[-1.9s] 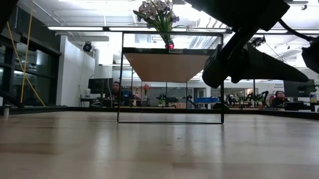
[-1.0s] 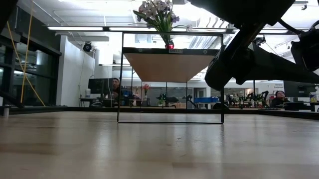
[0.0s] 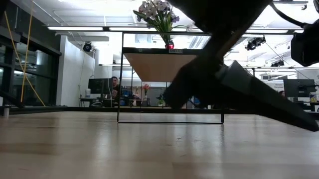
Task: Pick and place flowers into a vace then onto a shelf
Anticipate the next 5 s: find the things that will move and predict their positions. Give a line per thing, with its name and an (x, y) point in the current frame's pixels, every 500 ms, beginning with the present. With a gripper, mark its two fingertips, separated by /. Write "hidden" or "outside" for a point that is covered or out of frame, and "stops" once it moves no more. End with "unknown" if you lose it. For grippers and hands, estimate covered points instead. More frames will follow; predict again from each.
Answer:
left gripper: (316, 128)/(318, 45) (261, 122)/(301, 54) (205, 116)/(283, 62) (172, 114)/(274, 67) (172, 115)/(278, 67) (171, 116)/(277, 68) (169, 119)/(276, 71) (166, 122)/(278, 74) (159, 128)/(274, 80) (155, 129)/(267, 85) (153, 129)/(263, 87)

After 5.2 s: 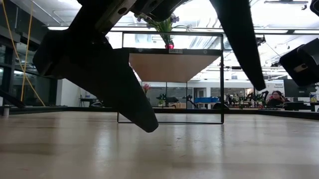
left gripper: (152, 129)/(261, 88) (148, 130)/(251, 94) (147, 130)/(250, 95) (147, 131)/(250, 95) (147, 130)/(250, 95) (147, 130)/(251, 95) (148, 132)/(251, 96) (153, 133)/(252, 101) stops

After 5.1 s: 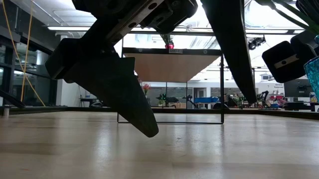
blue glass vase: (318, 89) (317, 90) (314, 86) (308, 66) (279, 35) (229, 10) (200, 1) hidden (173, 29) (174, 31) (173, 35)
green-stemmed flowers: (299, 12) (295, 13) (292, 14) hidden hidden hidden hidden hidden (171, 1) (170, 3) (169, 5)
left gripper: (153, 134)/(253, 102) (153, 134)/(252, 102) (150, 135)/(251, 103) (137, 141)/(244, 108) (95, 150)/(207, 117) (76, 152)/(186, 120) (80, 151)/(191, 118) (88, 150)/(210, 107) (100, 148)/(241, 89) (110, 146)/(274, 68) (120, 145)/(304, 48)
right gripper: (317, 47)/(318, 42) (310, 47)/(318, 43) (304, 43)/(318, 39) (297, 19)/(318, 15) outside outside outside outside (170, 9)/(178, 10) (169, 14)/(179, 16) (168, 19)/(178, 21)

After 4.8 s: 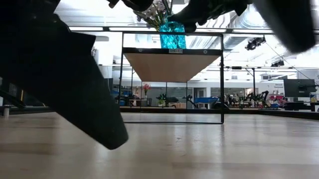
blue glass vase: (172, 35) (173, 35) (175, 35) (178, 35) (180, 35) (183, 34) stops
green-stemmed flowers: (168, 5) (170, 5) (174, 5) (176, 5) (178, 5) (181, 4) stops
left gripper: (119, 145)/(303, 49) (120, 144)/(306, 47) (122, 144)/(310, 44) (124, 144)/(313, 41) (125, 144)/(314, 39) (125, 143)/(315, 38) (126, 143)/(316, 37) (127, 143)/(317, 37) stops
right gripper: (167, 19)/(177, 21) (169, 20)/(179, 21) (172, 20)/(181, 21) (176, 20)/(184, 21) (178, 20)/(186, 21) (181, 19)/(189, 21) (183, 18)/(190, 20) (183, 18)/(190, 20) (184, 18)/(190, 21) (187, 18)/(189, 22) (189, 18)/(188, 23)

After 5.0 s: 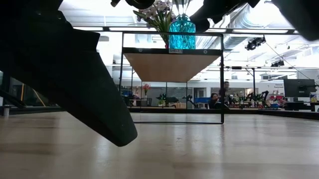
left gripper: (128, 142)/(315, 38) (129, 141)/(315, 37) (128, 141)/(315, 38) (134, 136)/(307, 38) (141, 129)/(298, 39) (137, 69)/(229, 19) (130, 13)/(164, 0) outside outside outside (74, 59)/(76, 38)
right gripper: (189, 18)/(188, 23) (195, 20)/(190, 27) (205, 14)/(194, 28) (221, 11)/(213, 25) (239, 10)/(236, 21) outside outside outside outside outside (287, 5)/(301, 1)

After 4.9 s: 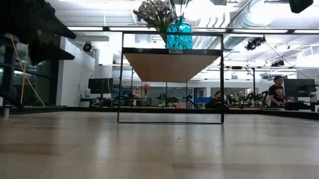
left gripper: (74, 58)/(76, 36) (73, 64)/(76, 45) (72, 70)/(76, 54) (74, 73)/(78, 58) (81, 70)/(85, 55) (87, 68)/(90, 53) (85, 67)/(89, 54) (83, 68)/(87, 54) (84, 70)/(89, 57) stops
right gripper: (290, 2)/(304, 0) (273, 14)/(288, 4) (256, 25)/(272, 8) (245, 32)/(262, 12) (245, 31)/(264, 10) (246, 31)/(266, 8) (244, 38)/(257, 17) (242, 43)/(251, 25) stops

